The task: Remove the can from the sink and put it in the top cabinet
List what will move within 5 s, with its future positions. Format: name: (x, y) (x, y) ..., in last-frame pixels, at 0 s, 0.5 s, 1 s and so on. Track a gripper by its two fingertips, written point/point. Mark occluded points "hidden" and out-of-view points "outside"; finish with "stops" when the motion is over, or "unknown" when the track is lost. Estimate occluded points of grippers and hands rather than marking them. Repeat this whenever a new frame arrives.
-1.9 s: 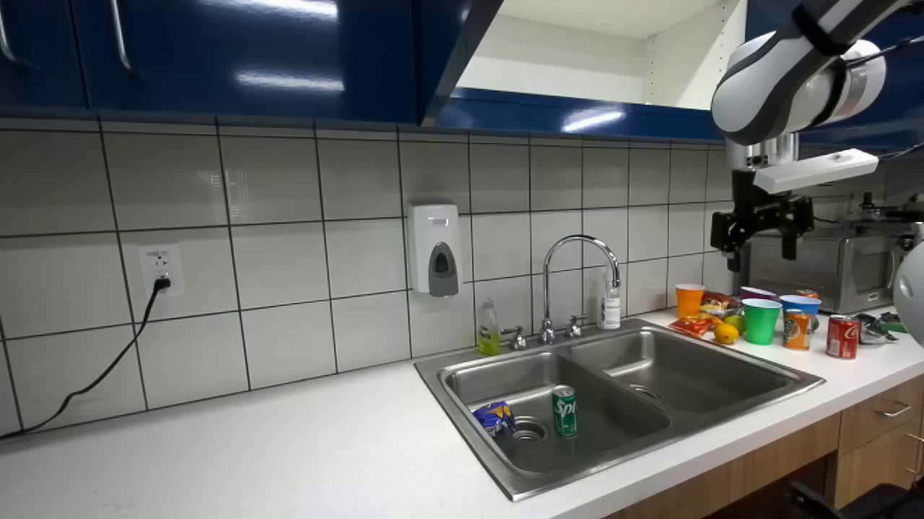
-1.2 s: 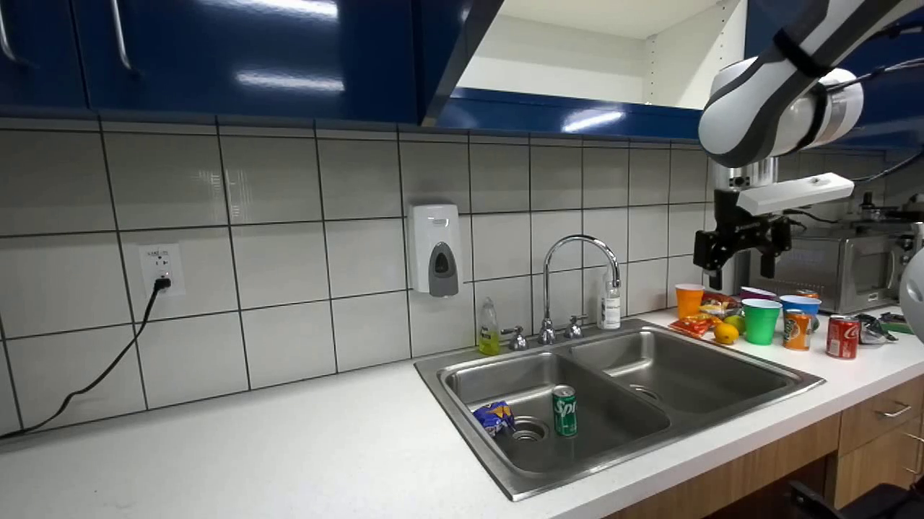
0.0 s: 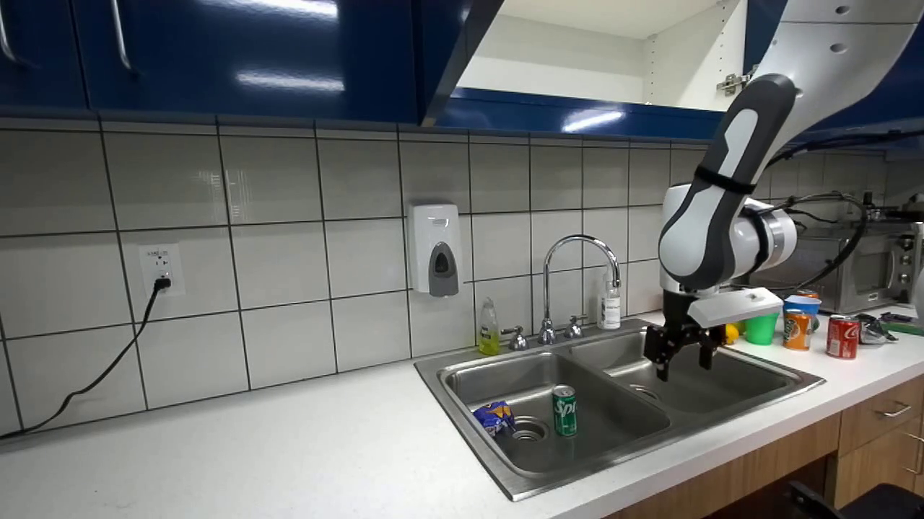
gripper: (703, 367)/(666, 379) (679, 380)/(644, 393) (653, 391)/(622, 406) (642, 401)/(609, 415) (642, 401)/(610, 415) (645, 401)/(613, 415) (634, 400)/(602, 415) (623, 404)/(592, 420) (610, 409)/(581, 424) (604, 410)/(574, 425) (597, 407)/(568, 422)

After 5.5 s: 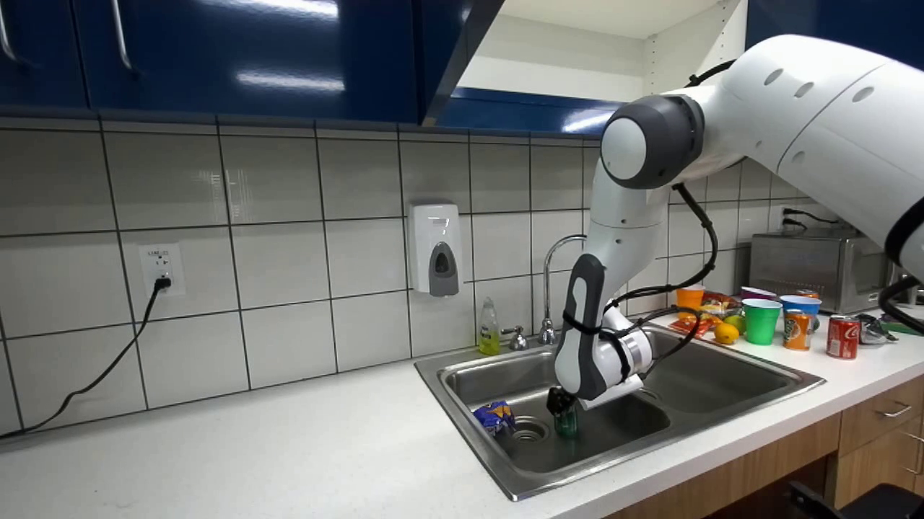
gripper: (591, 406)/(562, 421) (585, 405)/(557, 420) (585, 403)/(557, 417) (585, 401)/(556, 416) (584, 403)/(555, 417) (583, 401)/(554, 415) (582, 402)/(553, 416) (580, 400)/(552, 414) (576, 403)/(552, 415) stops

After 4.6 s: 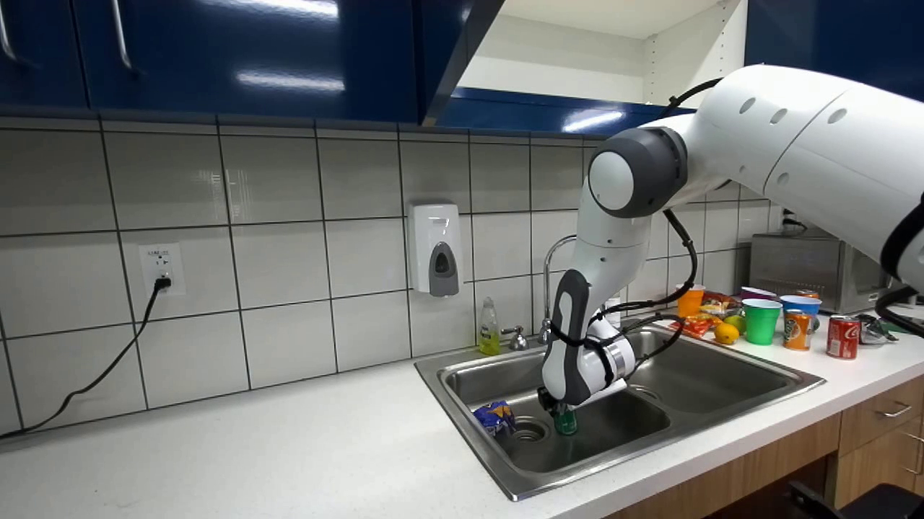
green Sprite can: (564, 412) (566, 410) (571, 404) (567, 396) (564, 384) (560, 374) (563, 367) (569, 363) (573, 359) (579, 355) (585, 351)
gripper: (572, 404)/(553, 414) (574, 403)/(555, 413) (579, 396)/(560, 406) (576, 391)/(556, 401) (573, 380)/(554, 389) (570, 372)/(550, 380) (573, 364)/(552, 372) (577, 359)/(555, 367) (581, 356)/(559, 363) (586, 356)/(563, 363) (591, 351)/(567, 358)

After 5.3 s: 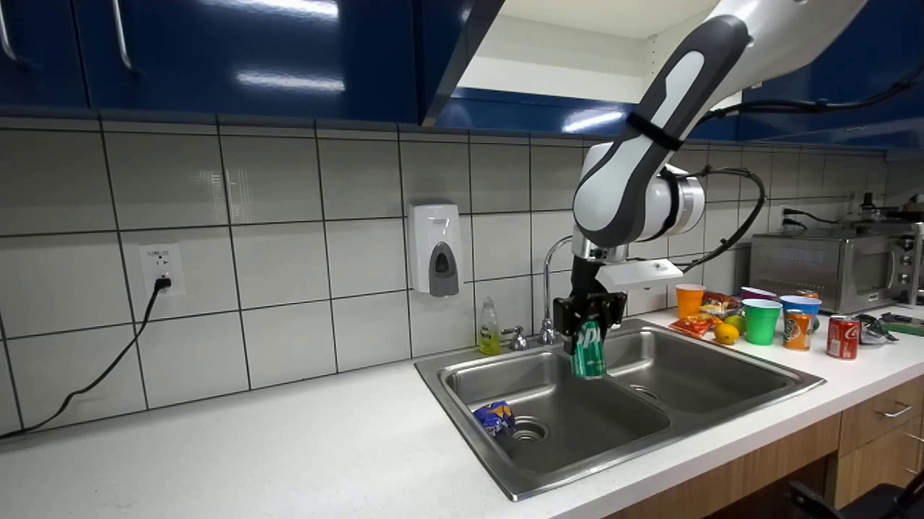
green Sprite can: (588, 349) (593, 331) (596, 311) (595, 299) (593, 284) (588, 263) (582, 248) (577, 236) stops
gripper: (595, 345)/(571, 352) (600, 330)/(575, 336) (605, 309)/(580, 314) (603, 302)/(579, 307) (602, 286)/(578, 290) (597, 264)/(573, 268) (591, 251)/(567, 255) (584, 237)/(561, 241) stops

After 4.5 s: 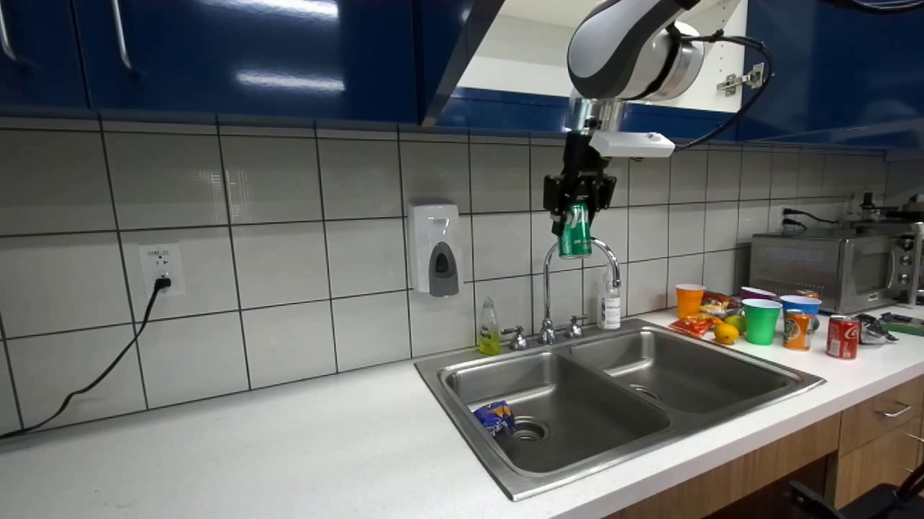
green Sprite can: (575, 229) (575, 229) (575, 229) (574, 227) (572, 223) (572, 211) (572, 193) (571, 171) (569, 158) (566, 142) (562, 123)
gripper: (583, 231)/(559, 234) (583, 231)/(559, 234) (583, 231)/(559, 234) (583, 232)/(559, 236) (582, 233)/(558, 237) (580, 210)/(556, 213) (580, 196)/(556, 198) (579, 177)/(555, 178) (576, 161)/(553, 162) (575, 148)/(551, 149) (570, 127)/(547, 127)

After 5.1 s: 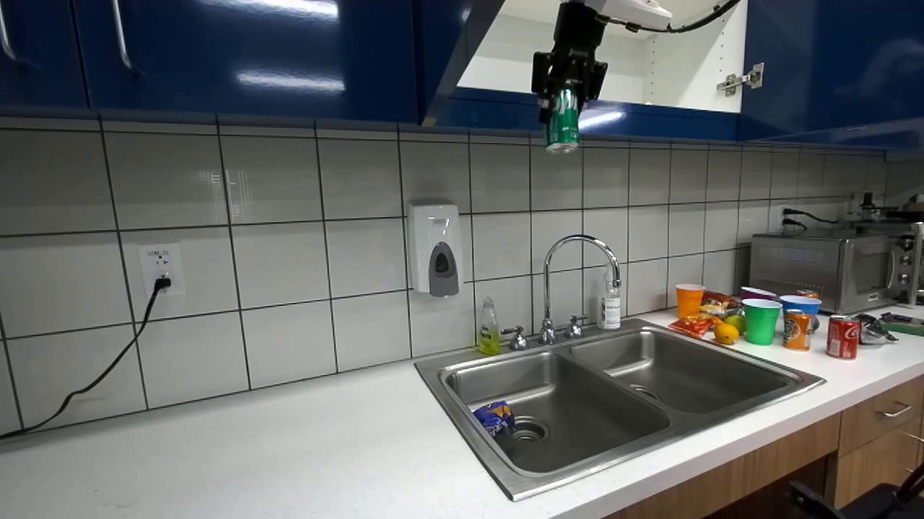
green Sprite can: (562, 120) (560, 105) (558, 95) (556, 87) (555, 80) (554, 70) (552, 60) (551, 50) (549, 41) (548, 34) (547, 33)
gripper: (570, 124)/(546, 124) (567, 109)/(543, 108) (564, 98)/(541, 97) (563, 91)/(540, 91) (563, 84)/(539, 83) (562, 74)/(538, 74) (561, 64)/(538, 64) (559, 55)/(536, 55) (558, 45)/(536, 45) (556, 38)/(535, 38) (554, 38)/(534, 38)

